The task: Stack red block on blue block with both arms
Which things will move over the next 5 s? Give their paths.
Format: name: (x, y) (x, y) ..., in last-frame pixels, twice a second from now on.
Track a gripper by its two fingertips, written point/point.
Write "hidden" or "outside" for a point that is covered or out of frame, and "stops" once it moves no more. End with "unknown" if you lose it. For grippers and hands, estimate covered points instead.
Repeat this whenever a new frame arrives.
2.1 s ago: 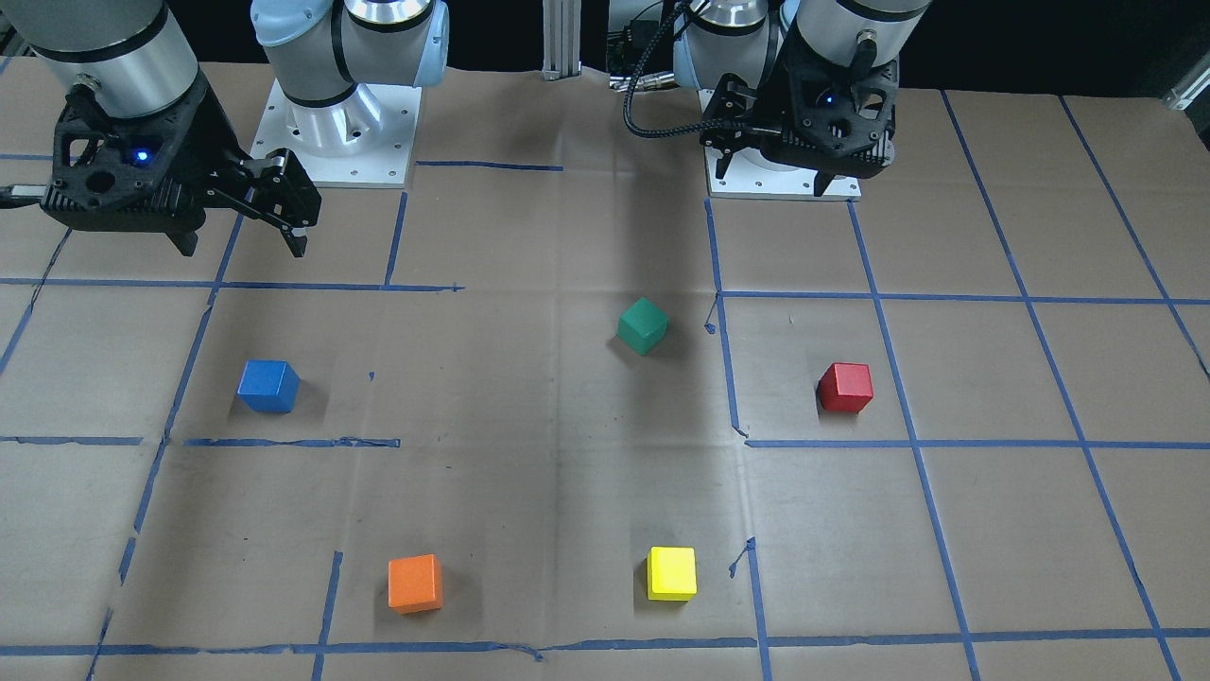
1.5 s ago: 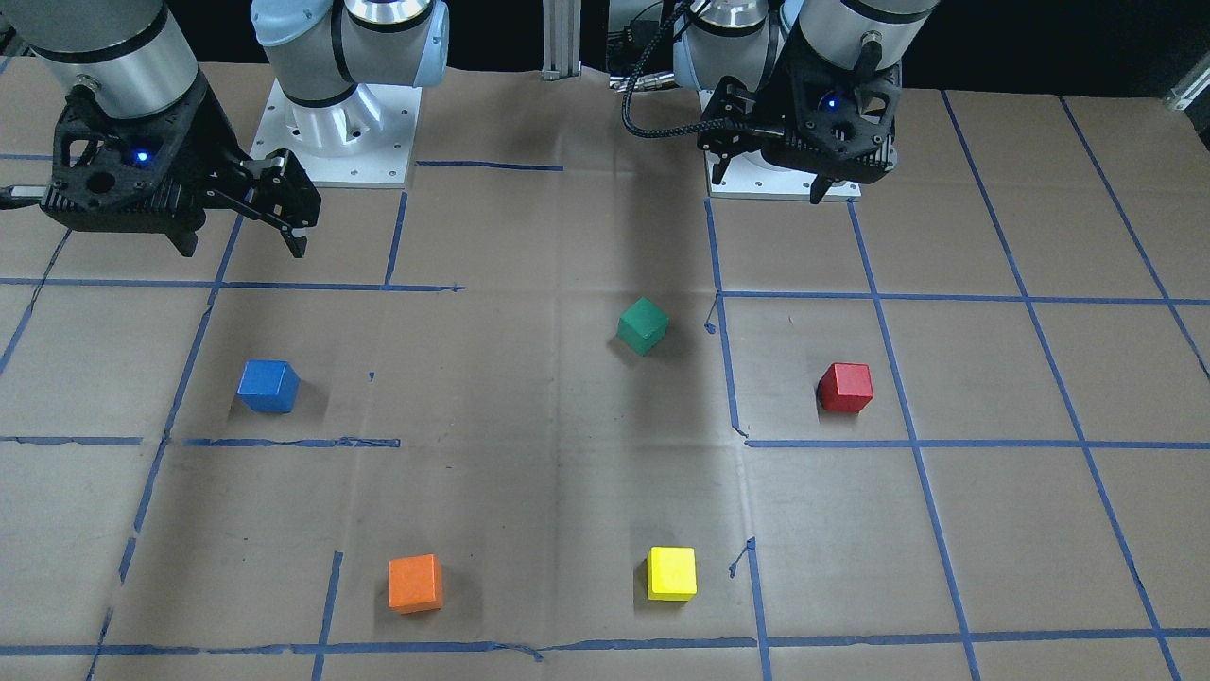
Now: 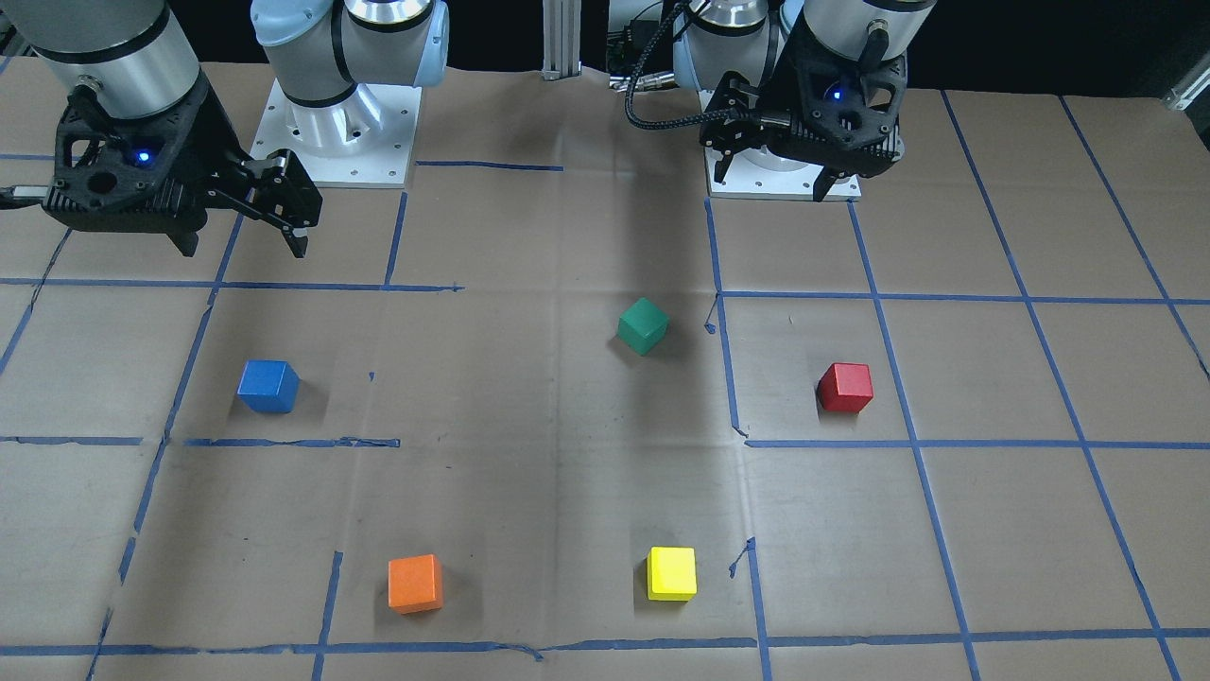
robot's left gripper: (811, 196)/(721, 178) (810, 199)/(721, 181) (809, 212)/(721, 195) (802, 261)/(716, 243) (856, 330)/(773, 315) (894, 393)/(818, 380) (887, 416)/(820, 407) (880, 404)/(815, 397) (885, 394)/(822, 387) (877, 391)/(819, 384) (872, 386)/(836, 383)

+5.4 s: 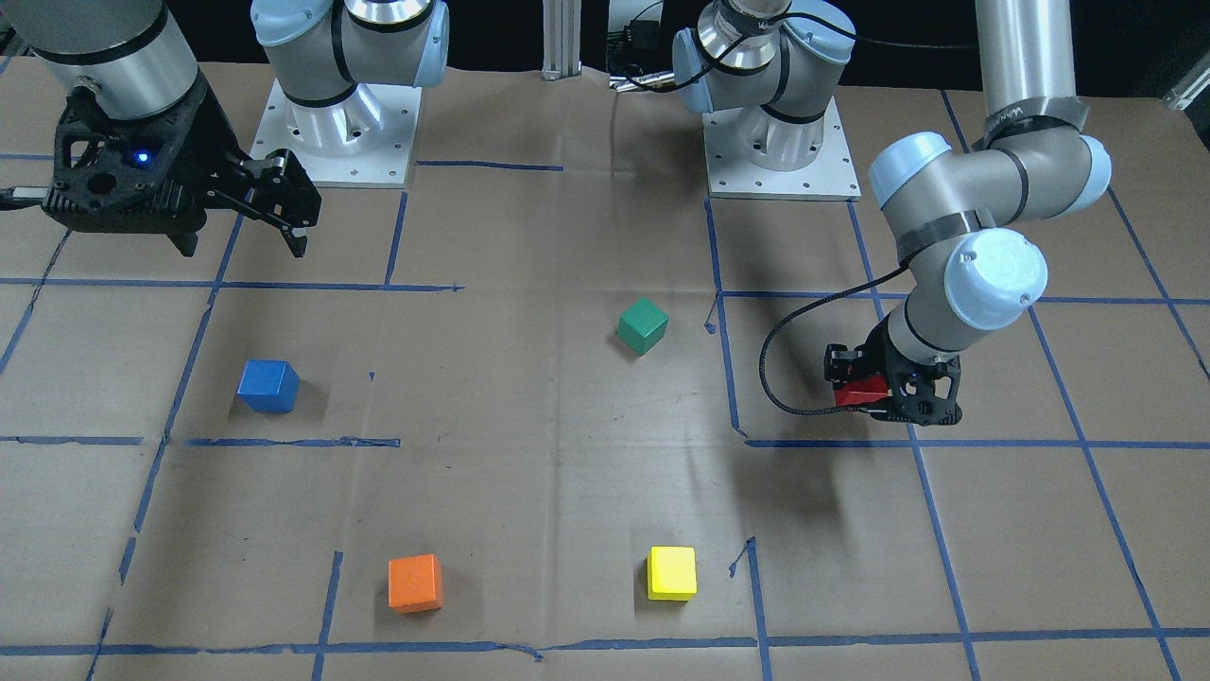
red block: (860, 386) (726, 397) (599, 412) (539, 424) stops
robot's left gripper: (871, 385)/(832, 383) (767, 380)/(723, 380) (607, 420)/(564, 416) (558, 439)/(518, 431) (561, 437)/(522, 429) (561, 432)/(523, 424) (563, 429)/(522, 420) (577, 423)/(509, 408) (672, 382)/(592, 370) (795, 266)/(707, 254) (833, 229)/(744, 208)
robot's right gripper: (298, 250)/(198, 249) (298, 250)/(197, 249) (298, 250)/(198, 249) (298, 250)/(198, 249) (298, 250)/(198, 249) (298, 250)/(198, 249) (298, 250)/(197, 249) (298, 250)/(198, 249) (298, 250)/(198, 249) (302, 256)/(202, 256) (325, 284)/(227, 279)

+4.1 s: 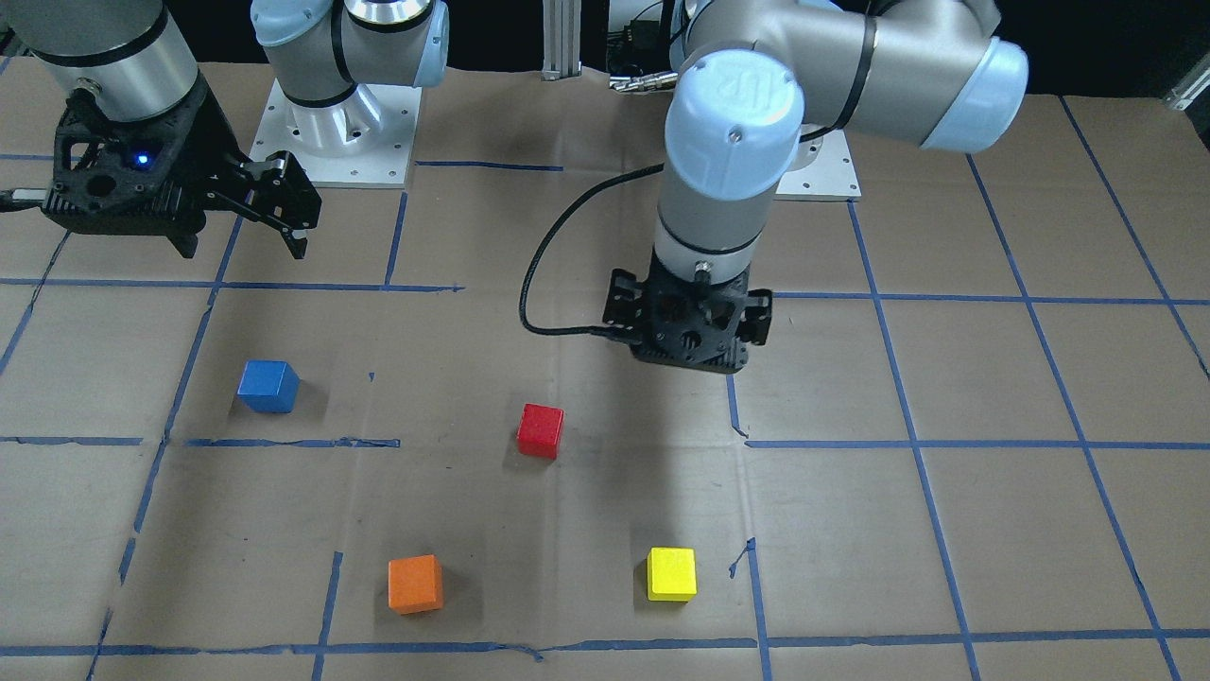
red block: (541, 431) (541, 431) (541, 431) (541, 431) (541, 431) (541, 431) (541, 431) (537, 427) (527, 416) (517, 404) (408, 379)
robot's left gripper: (713, 355)/(630, 343) (814, 243)/(725, 228) (837, 229)/(748, 207) (840, 229)/(751, 207) (840, 232)/(751, 210) (840, 231)/(751, 209) (840, 228)/(751, 206) (838, 227)/(749, 205) (841, 225)/(752, 204) (850, 224)/(762, 206) (865, 221)/(777, 206)
robot's right gripper: (299, 251)/(198, 250) (305, 258)/(205, 256) (346, 301)/(249, 296) (476, 390)/(388, 383) (572, 445)/(495, 440) (575, 441)/(504, 436) (573, 438)/(505, 432) (571, 437)/(505, 430) (556, 436)/(517, 431) (547, 423)/(505, 417) (469, 391)/(422, 385)

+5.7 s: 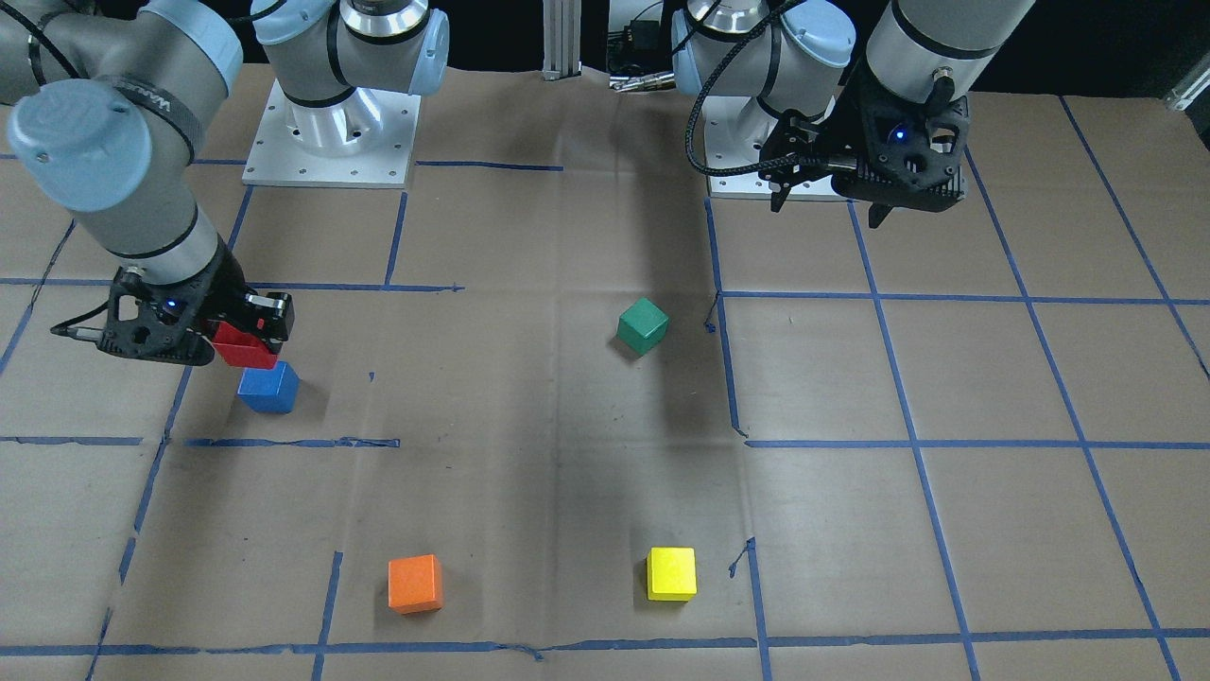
red block: (246, 342) (245, 355) (244, 367) (244, 374) (244, 376) (246, 375) (249, 373) stops
robot's right gripper: (280, 349)/(233, 344) (251, 340)/(205, 337) (262, 374)/(218, 371) (273, 381)/(230, 379) (271, 385)/(229, 383) (271, 384)/(228, 383) (275, 380)/(233, 379) stops

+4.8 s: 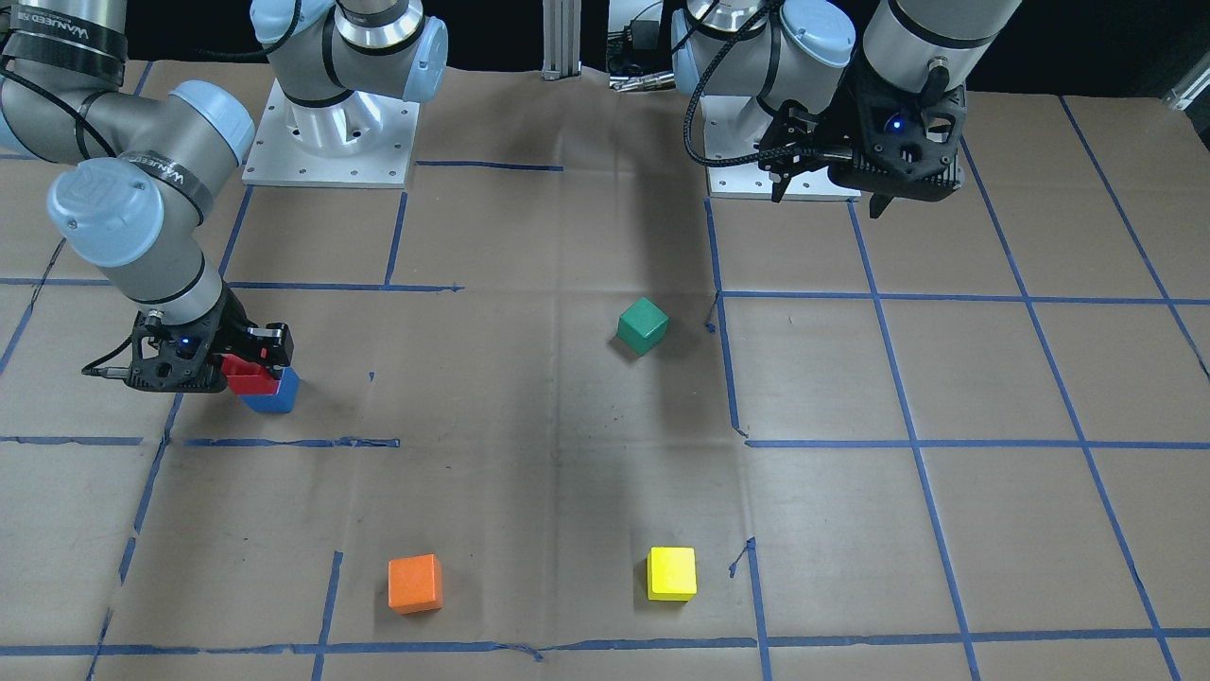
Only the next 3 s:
robot's right gripper: (278, 374)/(231, 374) (282, 372)/(209, 370) (261, 331)/(181, 329) (253, 279)/(161, 276) (300, 237)/(200, 236) (301, 219)/(200, 218) (302, 215)/(201, 215)

